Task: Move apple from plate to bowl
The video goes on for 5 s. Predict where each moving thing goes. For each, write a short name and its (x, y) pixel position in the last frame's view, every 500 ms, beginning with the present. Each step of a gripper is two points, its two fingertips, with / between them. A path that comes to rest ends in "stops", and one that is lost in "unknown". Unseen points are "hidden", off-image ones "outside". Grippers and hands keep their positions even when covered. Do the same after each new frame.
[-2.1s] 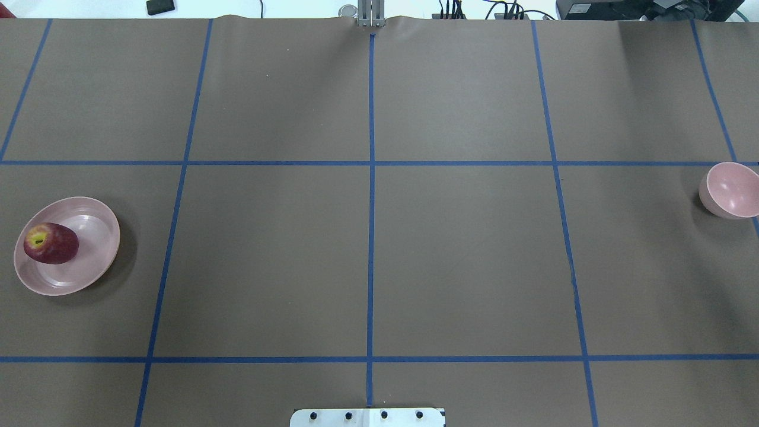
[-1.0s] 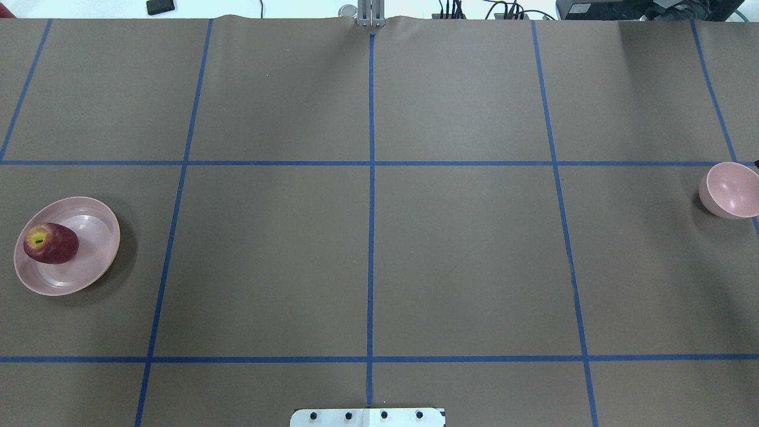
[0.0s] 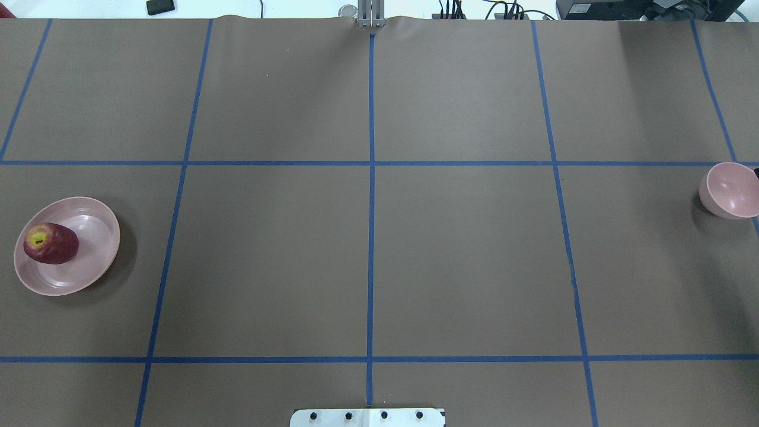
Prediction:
pink bowl: (731, 191) (731, 191) (731, 191) (730, 191) (729, 191) (728, 191) (722, 193) (678, 170) (510, 153) (400, 157) (378, 164)
robot's right gripper: outside (752, 176)/outside (739, 177)/outside (733, 189)/outside (732, 195)/outside (733, 199)/outside (739, 192)/(741, 191) (705, 172)/(707, 171) (538, 166)/(540, 167) (417, 174)/(420, 175) (402, 184)/(404, 185)

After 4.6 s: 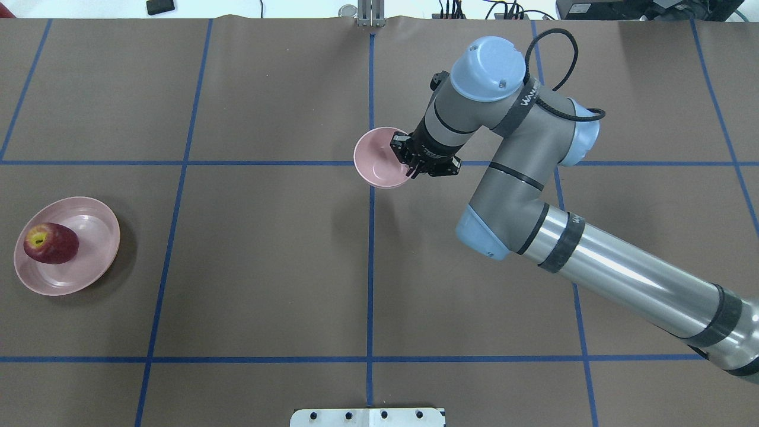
pink bowl: (384, 158) (377, 165) (372, 172) stops
red apple: (51, 243) (51, 243) (51, 243) (51, 243) (51, 243) (51, 243) (51, 243) (52, 243) (53, 244) (85, 236) (199, 201)
robot's left gripper: outside outside outside outside outside outside/(26, 224) (6, 227)/(53, 228) (29, 238)/(73, 239) (31, 244)/(75, 244) (58, 242)/(95, 239) (206, 190)/(244, 176)
robot's right gripper: (412, 174)/(415, 175) (401, 186)/(403, 187) (397, 188)/(399, 189) (386, 185)/(401, 193) (387, 162)/(426, 184) (517, 157)/(558, 173) (548, 166)/(589, 178) (549, 164)/(590, 176) (548, 163)/(590, 176) (549, 164)/(590, 176) (555, 166)/(597, 178)

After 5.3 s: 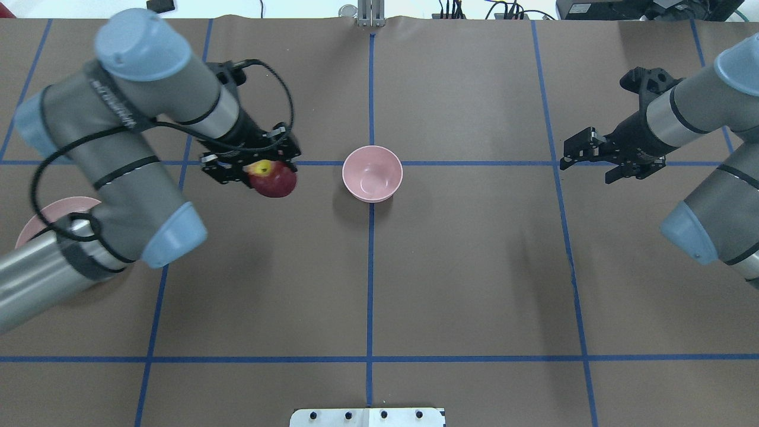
pink bowl: (372, 174) (372, 174) (372, 174) (372, 174) (372, 174) (373, 169) (374, 163) stops
red apple: (272, 178) (371, 170) (376, 174) (377, 176) (377, 177) hidden hidden (374, 145) (372, 148) stops
robot's left gripper: (283, 178)/(322, 164) (353, 175)/(390, 162) (357, 180)/(393, 167) (358, 181)/(394, 169) (358, 182)/(393, 169) (359, 180)/(395, 167) (354, 175)/(396, 160) (296, 189)/(342, 172) (219, 204)/(269, 189) (113, 201)/(170, 201) (32, 171)/(88, 181)
robot's right gripper: (569, 168)/(610, 180) (584, 173)/(627, 184) (584, 173)/(627, 184) (584, 173)/(627, 184) (584, 173)/(627, 184) (584, 173)/(626, 183) (582, 171)/(625, 182) (582, 171)/(624, 182) (587, 168)/(630, 179) (605, 157)/(648, 168) (683, 155)/(727, 162)

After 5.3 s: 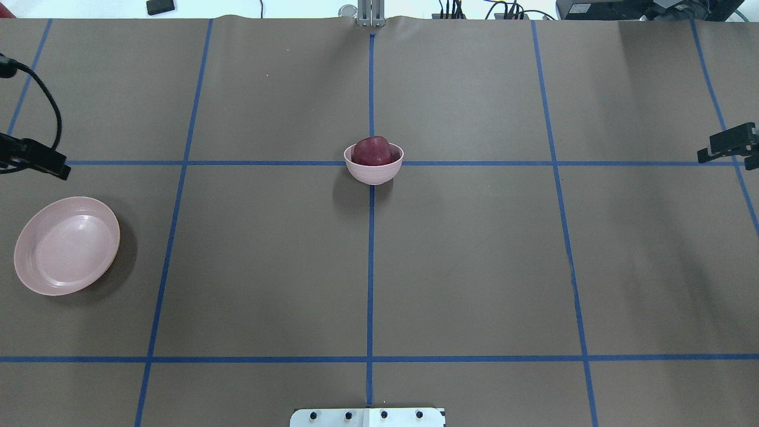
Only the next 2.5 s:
robot's left gripper: outside/(38, 165) outside outside outside stops
robot's right gripper: (715, 165)/outside (734, 172)/outside (758, 181)/outside outside stops

